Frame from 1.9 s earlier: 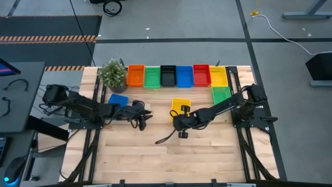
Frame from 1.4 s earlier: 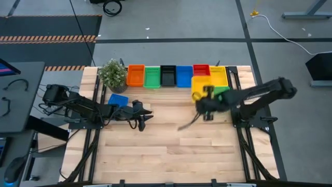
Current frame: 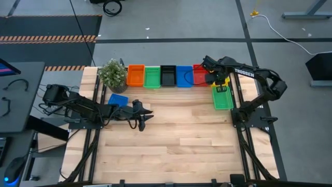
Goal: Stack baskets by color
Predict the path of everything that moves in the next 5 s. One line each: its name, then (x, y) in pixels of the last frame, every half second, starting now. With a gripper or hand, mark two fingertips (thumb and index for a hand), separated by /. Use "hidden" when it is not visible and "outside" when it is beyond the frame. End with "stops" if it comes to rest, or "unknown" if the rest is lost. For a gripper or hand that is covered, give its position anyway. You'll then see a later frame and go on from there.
green plastic basket: (223, 98) (223, 98) (223, 98) (223, 98) (223, 99) (223, 99) (223, 99) (222, 101) (202, 105) (178, 97) (157, 79)
robot's left gripper: (153, 112)/(154, 116) (153, 112)/(154, 116) (153, 112)/(154, 116) (153, 112)/(154, 116) (153, 112)/(154, 116) (153, 113)/(154, 116) (153, 113)/(154, 116) (153, 113)/(154, 116) (153, 115)/(154, 119) (142, 117)/(143, 120) (139, 116)/(140, 119)
robot's right gripper: (219, 82)/(218, 80) (220, 82)/(220, 79) (218, 87)/(219, 83) (216, 85)/(216, 85) (208, 90)/(208, 90) (212, 111)/(212, 110) (219, 111)/(220, 107) (219, 113)/(220, 111) (203, 119)/(203, 119) (176, 116)/(176, 115) (155, 89)/(156, 88)

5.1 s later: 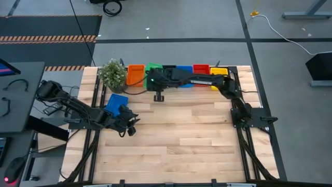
blue plastic basket: (116, 106) (116, 106) (116, 106) (116, 106) (116, 106) (116, 106) (116, 106) (116, 106) (116, 106) (116, 109) (128, 109)
robot's left gripper: (139, 116)/(140, 119) (139, 116)/(141, 119) (140, 116)/(141, 119) (140, 116)/(141, 119) (139, 115)/(141, 118) (137, 125)/(138, 129) (126, 125)/(126, 129) (118, 123)/(118, 128) (117, 119)/(117, 127) (117, 117)/(118, 121) (134, 125)/(134, 125)
robot's right gripper: (154, 87)/(154, 87) (152, 83)/(152, 83) (152, 84)/(152, 84) (150, 85)/(150, 81) (144, 85)/(144, 83) (143, 97)/(143, 97) (165, 114)/(165, 114) (186, 117)/(186, 116) (189, 114)/(189, 113) (189, 114)/(189, 113) (192, 119)/(192, 119)

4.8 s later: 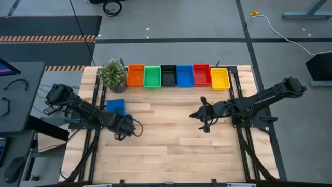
blue plastic basket: (116, 110) (145, 108) (173, 105) (181, 106) (183, 107) (183, 107) (183, 107) (183, 107) (183, 99) (184, 83) (185, 74)
robot's left gripper: (123, 122)/(123, 123) (159, 122)/(159, 122) (181, 116)/(181, 117) (185, 117)/(185, 119) (174, 114)/(173, 120) (162, 115)/(162, 119) stops
robot's right gripper: (189, 116)/(189, 116) (198, 121)/(198, 120) (205, 120)/(205, 120) (204, 120)/(204, 120) (194, 122)/(194, 119) (181, 121)/(181, 116) (179, 121)/(180, 116) (181, 118)/(181, 118) (186, 112)/(186, 112) (185, 85)/(185, 85) (186, 85)/(186, 85)

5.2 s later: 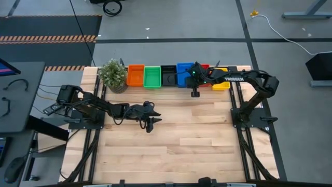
robot's left gripper: (161, 116)/(162, 120) (161, 116)/(162, 120) (161, 116)/(162, 120) (161, 116)/(162, 120) (157, 112)/(158, 116) (140, 105)/(140, 109) (136, 102)/(136, 104) (136, 102)/(136, 103) (136, 106)/(136, 107) (131, 103)/(131, 104) (129, 100)/(129, 100)
robot's right gripper: (186, 85)/(186, 85) (187, 86)/(186, 84) (185, 85)/(185, 82) (182, 87)/(182, 87) (179, 94)/(179, 94) (191, 110)/(191, 110) (199, 110)/(199, 110) (202, 107)/(202, 107) (207, 108)/(207, 108) stops

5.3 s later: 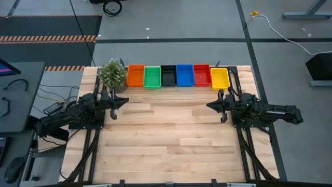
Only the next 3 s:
human hand: outside outside (16, 182)/(6, 171) (18, 177)/(10, 166) (21, 173)/(13, 161) stops
robot's left gripper: (129, 99)/(129, 100) (130, 107)/(129, 108) (130, 104)/(130, 105) stops

